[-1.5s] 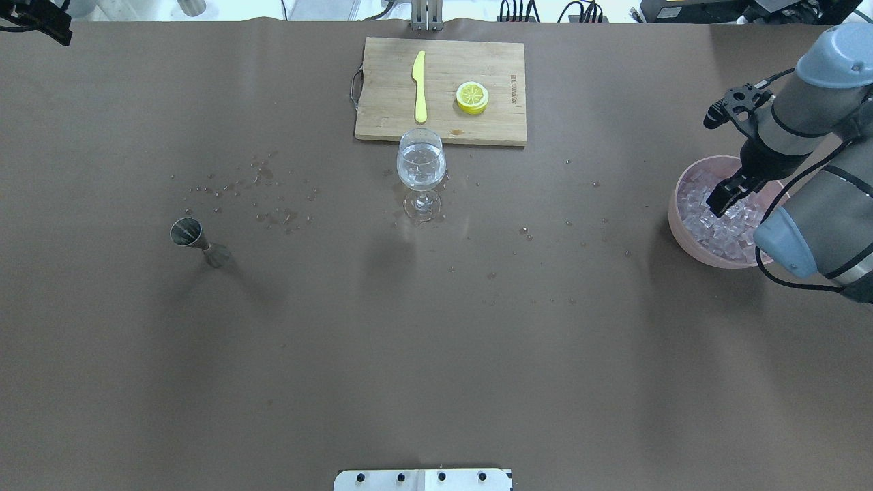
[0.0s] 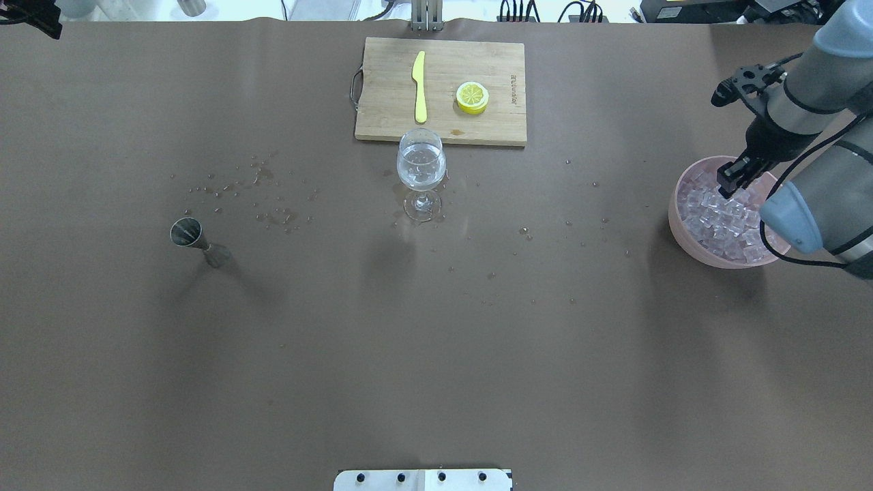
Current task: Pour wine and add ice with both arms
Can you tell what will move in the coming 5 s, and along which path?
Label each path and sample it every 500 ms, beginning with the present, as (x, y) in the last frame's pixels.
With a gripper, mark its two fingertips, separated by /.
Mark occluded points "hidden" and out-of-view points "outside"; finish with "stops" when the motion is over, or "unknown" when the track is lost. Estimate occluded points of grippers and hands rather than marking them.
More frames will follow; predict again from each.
clear ice cube: (724, 195) (687, 160) (650, 124) (583, 116) (509, 115) (450, 116) (426, 122) (423, 142) (421, 162) stops
robot's left gripper: outside/(56, 32) outside/(32, 37) outside outside outside outside outside outside outside outside outside
robot's right gripper: (724, 193)/(736, 186) (704, 146)/(717, 142) (649, 118)/(664, 116) (552, 113)/(568, 115) (493, 117)/(511, 119) (436, 109)/(453, 113) (418, 116)/(435, 120) (416, 124)/(433, 128) (400, 116)/(452, 129) (446, 111)/(504, 128) (582, 99)/(635, 122)

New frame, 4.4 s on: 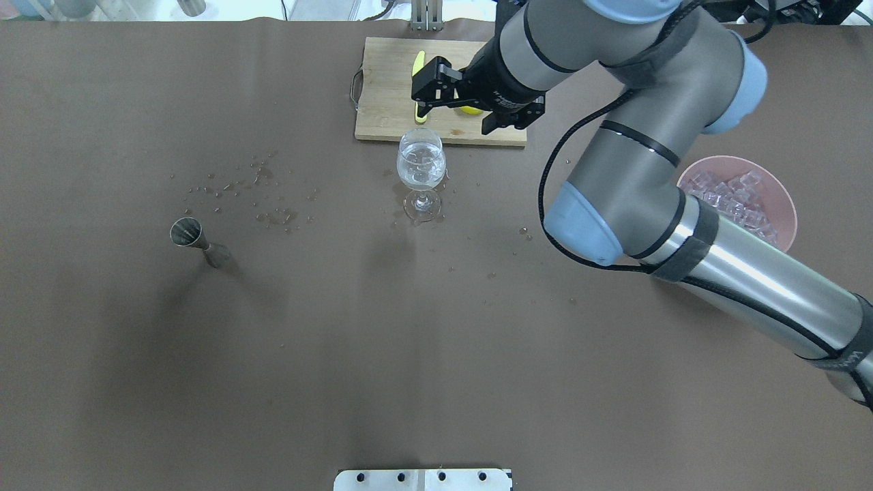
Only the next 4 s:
robot's right gripper: (425, 111)/(483, 127) (550, 102)/(605, 125) (667, 119)/(719, 133) (780, 143)/(836, 138) outside outside stops

